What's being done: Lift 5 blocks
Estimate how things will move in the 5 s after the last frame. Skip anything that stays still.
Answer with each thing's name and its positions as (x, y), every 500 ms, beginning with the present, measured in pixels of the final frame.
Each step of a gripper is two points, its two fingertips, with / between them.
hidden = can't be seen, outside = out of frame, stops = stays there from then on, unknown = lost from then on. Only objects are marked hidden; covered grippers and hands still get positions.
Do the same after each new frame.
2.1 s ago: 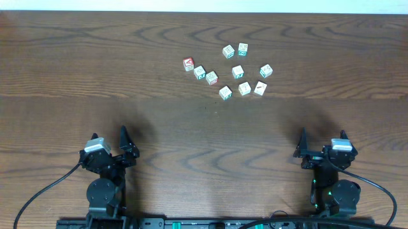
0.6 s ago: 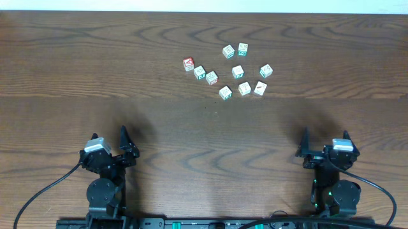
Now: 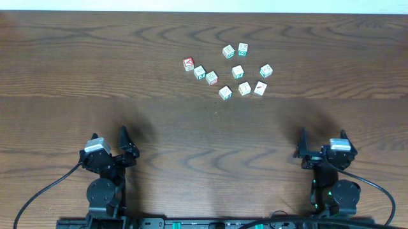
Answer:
robot's left gripper: (97, 134)/(122, 127) (97, 134)/(122, 127) (97, 134)/(122, 127) (97, 134)/(122, 127) (97, 134)/(122, 127) (100, 131)/(126, 125) (116, 112)/(141, 108) (139, 87)/(161, 86) (141, 88)/(163, 87) (142, 98)/(163, 95) (152, 83)/(173, 81)
robot's right gripper: (303, 129)/(339, 130) (295, 130)/(331, 128) (286, 133)/(321, 123) (283, 110)/(315, 103) (270, 98)/(298, 93) (267, 96)/(295, 93) (260, 86)/(288, 85) (261, 71)/(289, 71) (260, 71)/(287, 70) (259, 69)/(283, 66) (253, 72)/(271, 65)

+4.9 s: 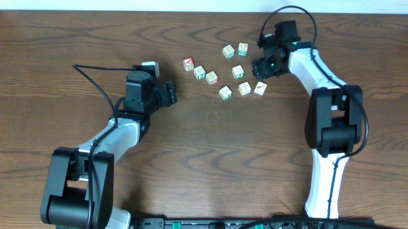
robot's left gripper: (152, 85)/(173, 83) (153, 80)/(174, 77) (165, 73)/(186, 72) (169, 67)/(191, 67) (176, 59)/(197, 55) (177, 59)/(197, 54) (181, 56)/(194, 53) (180, 62)/(195, 59) (184, 60)/(194, 58) (184, 63)/(193, 61) (183, 67)/(190, 66)
robot's right gripper: (254, 73)/(274, 67) (254, 72)/(268, 66) (261, 75)/(267, 73) (264, 75)/(271, 73) (267, 80)/(273, 79) (272, 86)/(279, 85) (248, 97)/(255, 96) (250, 136)/(257, 136) (243, 151)/(250, 151) (242, 142)/(249, 142) (234, 134)/(248, 133)

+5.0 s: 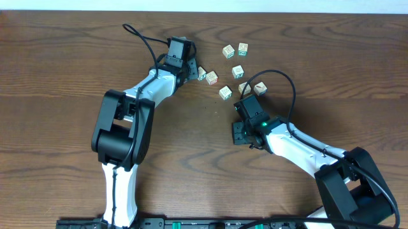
robot's left gripper: (183, 67)/(190, 66) (178, 70)/(186, 69) (174, 80)/(182, 80) (205, 110)/(213, 111) (212, 121)/(221, 120) (208, 125)/(216, 124) (215, 126)/(223, 126) (223, 132)/(231, 132) (224, 133)/(232, 132) (219, 132)/(236, 131) (206, 120)/(228, 119)
robot's right gripper: (234, 134)/(248, 133) (230, 137)/(258, 134) (248, 93)/(278, 90) (251, 106)/(277, 100) (258, 98)/(273, 92) (255, 95)/(266, 89) (259, 92)/(265, 89) (260, 93)/(266, 90) (263, 88)/(269, 86) (266, 87)/(273, 86) (276, 92)/(283, 91)

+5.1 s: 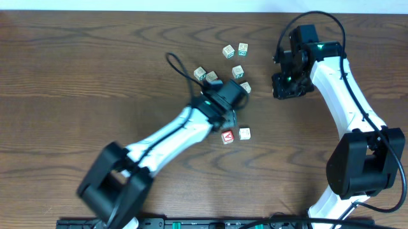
robot's left gripper: (203, 115)/(226, 113) (183, 87)/(206, 84) (187, 87)/(209, 85) (189, 80)/(212, 79) (192, 83)/(213, 82) (193, 76)/(214, 75) (183, 72)/(204, 71) (188, 71)/(209, 74) (190, 67)/(211, 70) (188, 65)/(210, 68) (180, 52)/(204, 53)
robot's right gripper: (276, 96)/(283, 95) (266, 125)/(272, 124) (254, 137)/(261, 136) (253, 140)/(271, 138) (260, 131)/(283, 128) (262, 123)/(285, 121) stops

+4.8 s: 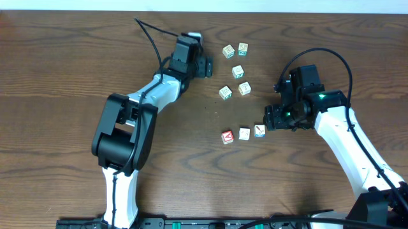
white and green letter block: hidden hidden hidden (193, 70) hidden (196, 72) (195, 77) (194, 80) (197, 82) hidden hidden
robot's left gripper: (185, 56)/(208, 58) (167, 56)/(190, 57) (166, 59)/(189, 59) (168, 57)/(191, 57) (169, 63)/(192, 64) (173, 60)/(196, 61) (175, 57)/(196, 56) (181, 65)/(186, 65) (174, 70)/(192, 70) (184, 77)/(206, 84) (179, 63)/(203, 75)

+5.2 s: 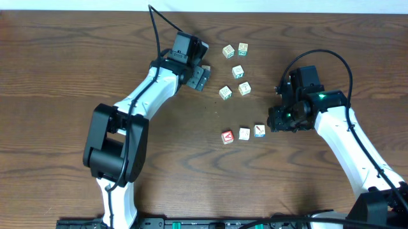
robot's left gripper: (179, 65)/(202, 77) (185, 71)/(205, 83) (190, 78)/(201, 85) (184, 85)/(191, 87) (181, 99)/(189, 98) (185, 117)/(192, 117) (195, 122)/(203, 121) (193, 128)/(200, 126) (195, 128)/(202, 127) (200, 132)/(208, 130) (206, 138)/(213, 137)
robot's right gripper: (268, 122)/(284, 122) (268, 122)/(284, 122) (268, 122)/(284, 122) (262, 109)/(282, 107) (253, 107)/(268, 103) (239, 99)/(251, 93) (243, 92)/(253, 87) (247, 88)/(251, 86) (244, 85)/(252, 81) (244, 85)/(249, 82) (246, 91)/(252, 89)

